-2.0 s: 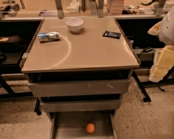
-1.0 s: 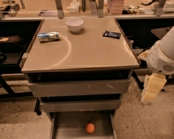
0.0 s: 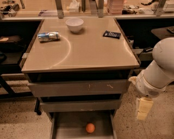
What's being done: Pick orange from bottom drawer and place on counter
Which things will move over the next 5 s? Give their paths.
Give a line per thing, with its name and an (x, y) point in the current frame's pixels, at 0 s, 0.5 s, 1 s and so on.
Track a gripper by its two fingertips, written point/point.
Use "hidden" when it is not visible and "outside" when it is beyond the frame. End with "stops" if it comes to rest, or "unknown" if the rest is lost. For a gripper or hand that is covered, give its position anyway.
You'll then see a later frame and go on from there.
robot gripper: (129, 80)/(139, 120) (123, 93)/(132, 129) (116, 105)/(125, 138) (114, 109)/(122, 138) (113, 110)/(120, 138) (109, 113)/(116, 138) (107, 115)/(113, 138) (106, 118)/(112, 138) (104, 118)/(110, 138) (102, 118)/(106, 138) (99, 118)/(101, 138)

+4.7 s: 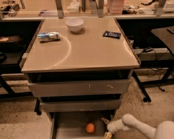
orange: (90, 128) (90, 128) (90, 128) (90, 128) (90, 127) (90, 127) (90, 127) (90, 127) (90, 128) (93, 129) (98, 131)
robot gripper: (101, 119)/(104, 138) (98, 117)/(100, 138) (93, 115)/(95, 137) (91, 115)/(93, 137) (90, 117)/(91, 135) (89, 120)/(89, 133) (88, 121)/(89, 133) (88, 122)/(89, 132) (89, 122)/(89, 133) (91, 123)/(91, 135) (97, 124)/(96, 137)

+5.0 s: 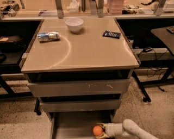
orange: (98, 131) (106, 131) (112, 128) (114, 124) (114, 121) (114, 117) (114, 104) (117, 83) (118, 68) (116, 59) (113, 46)
robot gripper: (97, 124)/(96, 137) (104, 124)/(105, 138) (108, 121)/(110, 136) (110, 116)/(113, 133) (110, 113)/(113, 130) (108, 108)/(112, 127) (107, 94)/(112, 115) (109, 72)/(114, 95) (111, 57)/(115, 80) (110, 49)/(113, 70) (108, 37)/(111, 55)

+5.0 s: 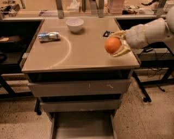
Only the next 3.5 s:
orange: (113, 46) (106, 44) (99, 42) (94, 42) (95, 44) (96, 46) stops
robot gripper: (108, 37)/(111, 55) (102, 36)/(104, 53) (95, 35)/(97, 51) (91, 35)/(93, 50) (93, 37)/(94, 52) (94, 39)/(94, 54) stops

